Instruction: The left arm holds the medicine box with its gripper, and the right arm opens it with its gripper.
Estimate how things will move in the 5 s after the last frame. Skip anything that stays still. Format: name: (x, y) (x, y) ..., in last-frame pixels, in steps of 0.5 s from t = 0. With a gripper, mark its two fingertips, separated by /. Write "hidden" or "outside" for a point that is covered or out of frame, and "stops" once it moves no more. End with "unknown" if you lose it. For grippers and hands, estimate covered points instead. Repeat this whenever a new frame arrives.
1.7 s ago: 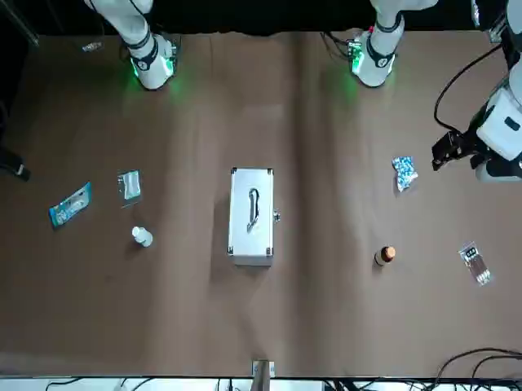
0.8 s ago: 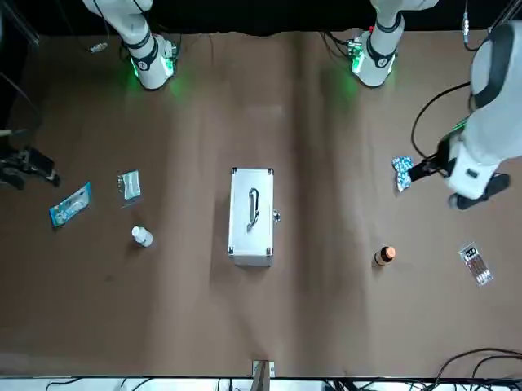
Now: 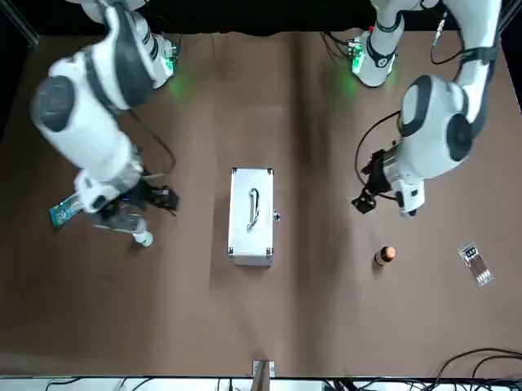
left gripper: (175, 214)/(178, 204) (218, 209)/(224, 203) (252, 206)/(261, 204) (257, 209)/(267, 206) (256, 210)/(266, 207) (255, 210)/(266, 208) (255, 210)/(265, 208) (254, 210)/(264, 208) (252, 210)/(261, 208) (251, 210)/(258, 209) (250, 210)/(256, 209)
right gripper: (362, 213)/(353, 203) (330, 230)/(321, 221) (299, 238)/(291, 230) (280, 230)/(276, 219) (279, 232)/(275, 220) (278, 232)/(275, 219) (277, 226)/(275, 216) (276, 221)/(275, 214) stops

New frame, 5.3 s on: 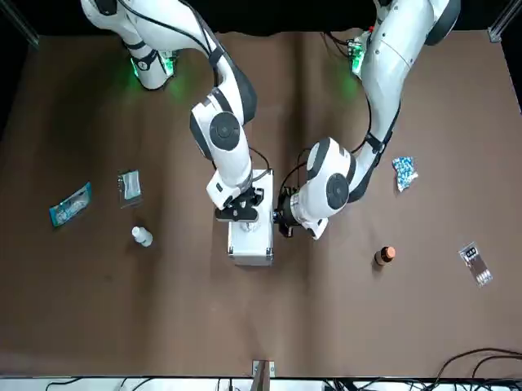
silver medicine box: (251, 216) (251, 216) (251, 216) (250, 216) (249, 215) (247, 212) (247, 212) (246, 212) (245, 212) (239, 211) (237, 211)
left gripper: (250, 210)/(255, 209) (251, 209)/(255, 208) (252, 209)/(256, 207) (251, 208)/(255, 207) (244, 206)/(248, 204) (231, 211)/(233, 207) (225, 214)/(226, 210) (219, 217)/(220, 212) (213, 217)/(214, 212) (203, 218)/(203, 213) (190, 223)/(190, 218)

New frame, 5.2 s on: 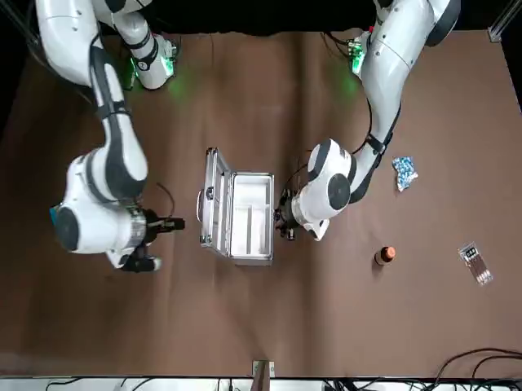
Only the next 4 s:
left gripper: (184, 226)/(184, 221) (115, 220)/(116, 215) (60, 203)/(62, 197) (34, 173)/(37, 168) (39, 165)/(42, 160) (44, 157)/(46, 152) (39, 149)/(41, 144) (40, 152)/(42, 147) (46, 156)/(48, 151)
right gripper: (277, 228)/(275, 215) (286, 240)/(282, 230) (304, 249)/(298, 240) (334, 250)/(328, 240) (367, 240)/(360, 229) (401, 229)/(393, 218) (425, 208)/(420, 200) (442, 188)/(439, 180) (434, 174)/(431, 167)

